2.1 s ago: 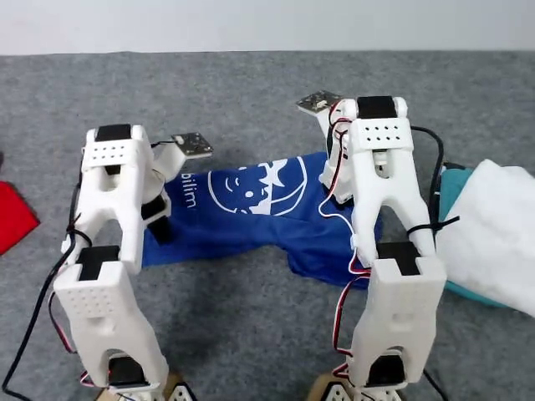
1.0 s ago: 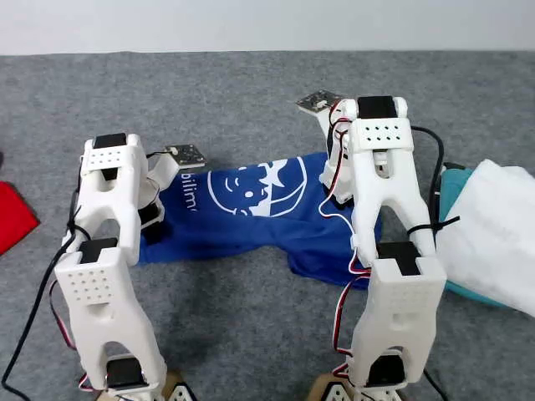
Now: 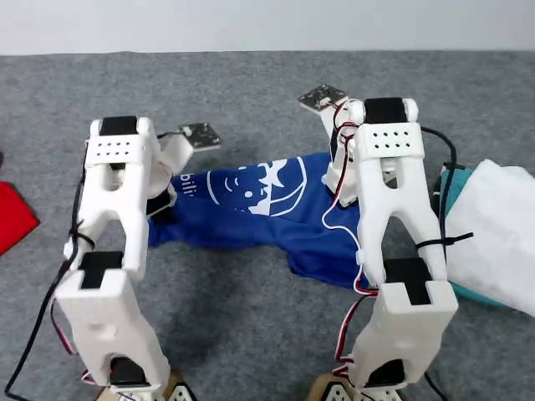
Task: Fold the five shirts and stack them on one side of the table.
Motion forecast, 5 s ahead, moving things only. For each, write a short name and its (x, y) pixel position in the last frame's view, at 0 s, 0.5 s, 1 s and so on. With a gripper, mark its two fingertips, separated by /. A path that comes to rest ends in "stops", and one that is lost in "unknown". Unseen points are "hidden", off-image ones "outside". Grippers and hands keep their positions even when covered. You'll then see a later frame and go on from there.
blue printed T-shirt: (269, 214) (269, 214) (267, 214) (262, 214) (262, 214) (262, 214) (261, 214) (260, 212) (258, 211) (254, 206) (255, 150)
left gripper: (163, 223)/(151, 223) (160, 231)/(144, 229) (154, 215)/(147, 215) (136, 199)/(129, 199) (142, 210)/(135, 210) (142, 210)/(135, 210) (141, 207)/(135, 207) (137, 193)/(130, 193) (132, 179)/(126, 180) (120, 160)/(113, 162) (78, 64)/(69, 67)
right gripper: (345, 206)/(356, 206) (343, 207)/(354, 207) (339, 207)/(350, 207) (331, 248)/(345, 245) (322, 273)/(339, 268) (324, 263)/(342, 259) (334, 258)/(343, 256) (335, 234)/(343, 233) (335, 210)/(343, 210) (359, 170)/(366, 170) (430, 87)/(438, 87)

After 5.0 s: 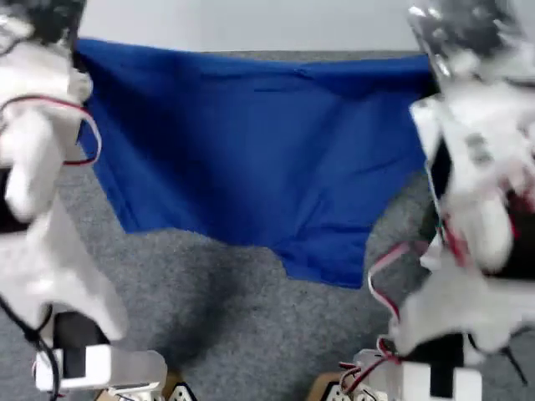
blue printed T-shirt: (255, 150) (263, 192) (262, 187) (261, 183) (260, 178) (260, 205) (262, 218) (262, 225) stops
left gripper: (78, 64)/(69, 67) (6, 110)/(0, 110) (59, 101)/(53, 101) (112, 92)/(106, 92) (166, 84)/(159, 84) (151, 134)/(144, 134) (146, 197)/(140, 197) (143, 210)/(136, 210) (135, 211)/(126, 211) (126, 206)/(105, 201) (120, 185)/(95, 185)
right gripper: (430, 87)/(438, 87) (507, 154)/(520, 154) (456, 131)/(468, 131) (406, 108)/(416, 108) (356, 85)/(364, 85) (355, 147)/(363, 147) (358, 197)/(365, 197) (355, 258)/(363, 258) (359, 267)/(367, 267) (356, 258)/(378, 260) (349, 223)/(375, 226)

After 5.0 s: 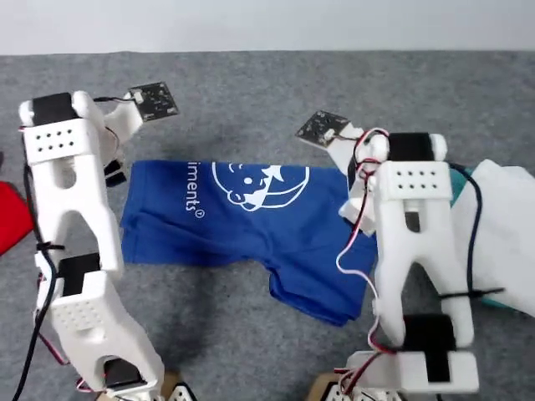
blue printed T-shirt: (260, 226) (260, 226) (262, 223) (262, 223) (262, 224) (262, 224) (262, 224) (262, 224) (262, 224) (260, 221) (256, 216)
left gripper: (120, 185)/(95, 185) (156, 181)/(139, 176) (155, 180)/(139, 176) (157, 187)/(142, 183) (138, 239)/(124, 234) (191, 250)/(177, 242) (262, 252)/(248, 239) (313, 311)/(297, 282) (313, 314)/(304, 287) (324, 296)/(318, 282) (325, 260)/(320, 255)
right gripper: (349, 223)/(375, 226) (336, 198)/(356, 194) (338, 175)/(353, 172) (332, 150)/(350, 149) (367, 143)/(385, 145) (411, 151)/(433, 154) (458, 163)/(483, 168) (468, 222)/(492, 229) (466, 237)/(488, 244) stops

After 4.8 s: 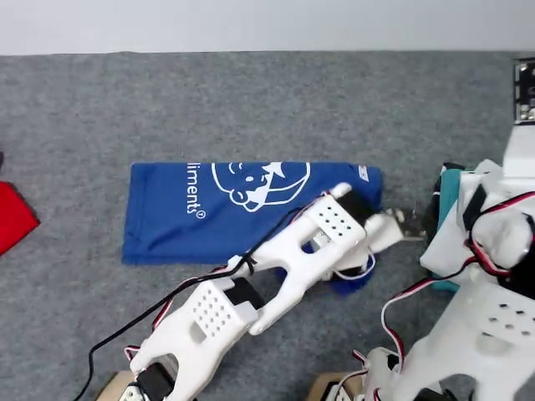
blue printed T-shirt: (258, 219) (252, 211) stops
left gripper: (336, 277)/(331, 272) (308, 235)/(303, 230) (304, 220)/(298, 215) (296, 201)/(284, 194) (289, 202)/(273, 193) (284, 231)/(268, 220) (271, 220)/(262, 214) (283, 205)/(266, 197) (273, 222)/(256, 213) (260, 217)/(247, 210) (262, 226)/(250, 220)
right gripper: (466, 237)/(488, 244) (466, 237)/(488, 244) (466, 237)/(488, 244) (462, 233)/(485, 239) (460, 230)/(483, 236) (460, 230)/(483, 236) (460, 230)/(483, 236) (456, 229)/(480, 236) (433, 231)/(456, 236) stops

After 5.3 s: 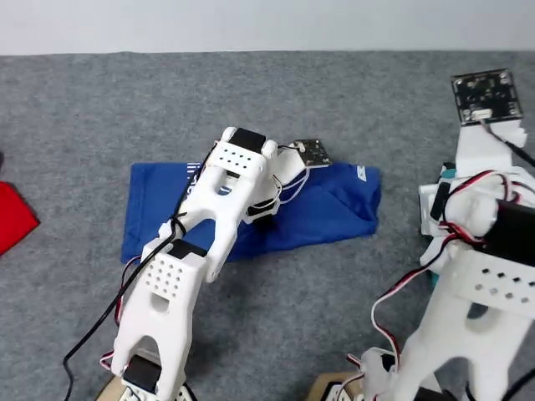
blue printed T-shirt: (250, 209) (251, 210) (252, 211) (252, 211) (252, 211) (248, 211) (231, 213) (213, 214) (203, 215) (226, 213) (248, 211)
left gripper: (262, 231)/(252, 226) (242, 203)/(228, 199) (208, 181)/(189, 179) (137, 187)/(114, 187) (156, 204)/(123, 204) (148, 211)/(119, 208) (130, 211)/(109, 209) (113, 211)/(99, 210) (112, 209)/(105, 209) (180, 199)/(173, 198) (247, 189)/(240, 187)
right gripper: (430, 232)/(453, 237) (422, 231)/(446, 235) (403, 228)/(427, 230) (351, 219)/(376, 217) (349, 220)/(373, 216) (349, 219)/(373, 215) (349, 216)/(374, 212) (350, 212)/(374, 208) (357, 213)/(382, 209) (393, 227)/(417, 229) (429, 242)/(453, 249)

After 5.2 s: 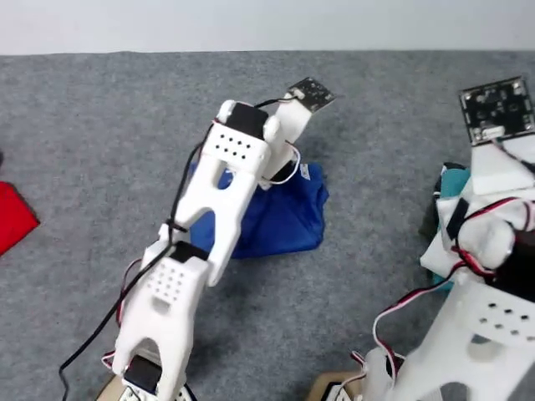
blue printed T-shirt: (257, 210) (262, 208) (264, 208) (265, 208) (268, 211) stops
left gripper: (274, 185)/(267, 183) (297, 189)/(290, 186) (286, 178)/(278, 175) (246, 182)/(237, 179) (275, 218)/(266, 215) (308, 231)/(295, 227) (296, 227)/(280, 226) (309, 238)/(293, 237) (273, 233)/(256, 233) (181, 209)/(163, 210) (89, 185)/(69, 187)
right gripper: (444, 248)/(467, 256) (438, 259)/(461, 267) (438, 259)/(461, 267) (438, 259)/(461, 267) (438, 259)/(461, 267) (438, 259)/(461, 267) (438, 259)/(461, 267) (438, 259)/(461, 267) (409, 247)/(432, 253) (360, 227)/(383, 229) (312, 208)/(333, 205)

